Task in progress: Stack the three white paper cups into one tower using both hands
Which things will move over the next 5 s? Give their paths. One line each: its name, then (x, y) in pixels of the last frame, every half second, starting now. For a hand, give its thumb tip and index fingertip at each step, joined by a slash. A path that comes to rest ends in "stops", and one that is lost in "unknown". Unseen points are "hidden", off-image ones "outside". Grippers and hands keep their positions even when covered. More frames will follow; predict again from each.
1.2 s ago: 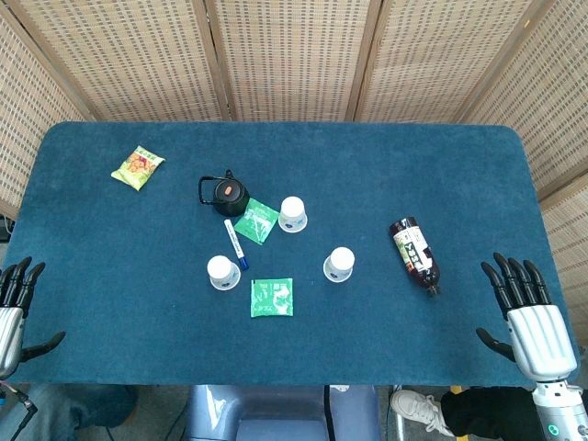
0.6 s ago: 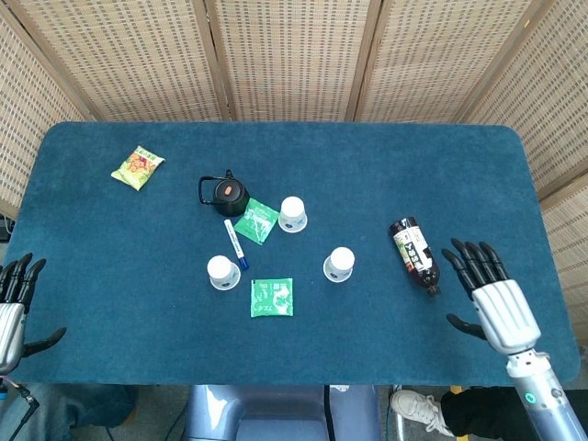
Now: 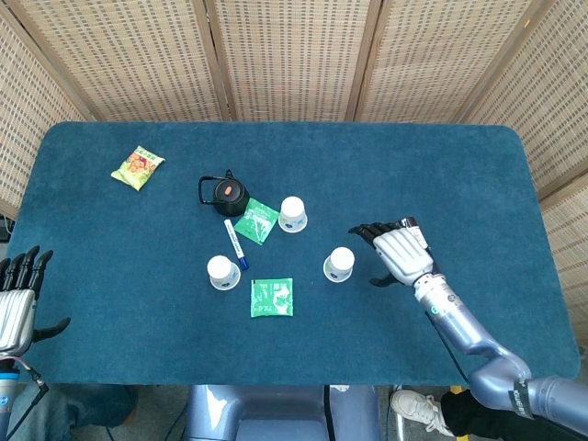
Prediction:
white paper cup: (339, 265) (339, 265) (332, 262) (309, 234) (290, 209) (290, 206) (292, 209) stops
left robot hand: (70, 319)/(52, 251) (73, 316)/(57, 249) (73, 317)/(56, 249) (72, 315)/(54, 247) (66, 312)/(45, 245) (62, 311)/(41, 244) (61, 311)/(39, 245) (71, 312)/(53, 245) (116, 299)/(118, 235) (181, 286)/(202, 238) (209, 286)/(231, 250)
right robot hand: (369, 281)/(348, 232) (353, 280)/(328, 239) (336, 273)/(322, 245) (312, 247)/(301, 224) (289, 221)/(278, 198) (288, 215)/(278, 192) (291, 215)/(274, 179) (315, 224)/(286, 167) (392, 252)/(370, 193) (449, 293)/(438, 232) (460, 304)/(455, 242)

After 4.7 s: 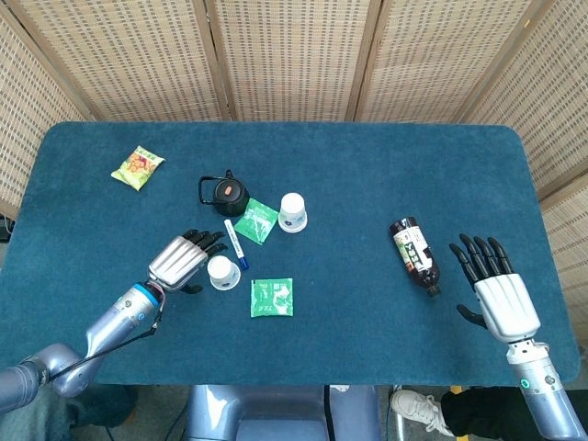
white paper cup: (223, 273) (223, 272) (228, 260) (260, 223) (286, 205) (289, 200) (289, 200) (286, 198) (289, 200) (293, 209) (292, 210)
left robot hand: (202, 288)/(227, 246) (214, 285)/(234, 252) (221, 271)/(241, 242) (253, 233)/(276, 201) (277, 214)/(301, 180) (279, 210)/(303, 172) (282, 214)/(311, 159) (264, 201)/(285, 172) (275, 202)/(295, 183) (292, 209)/(311, 192) (236, 232)/(256, 168)
right robot hand: (458, 306)/(449, 244) (462, 303)/(458, 240) (465, 300)/(464, 236) (471, 295)/(473, 231) (480, 292)/(485, 226) (482, 290)/(491, 224) (479, 292)/(487, 225) stops

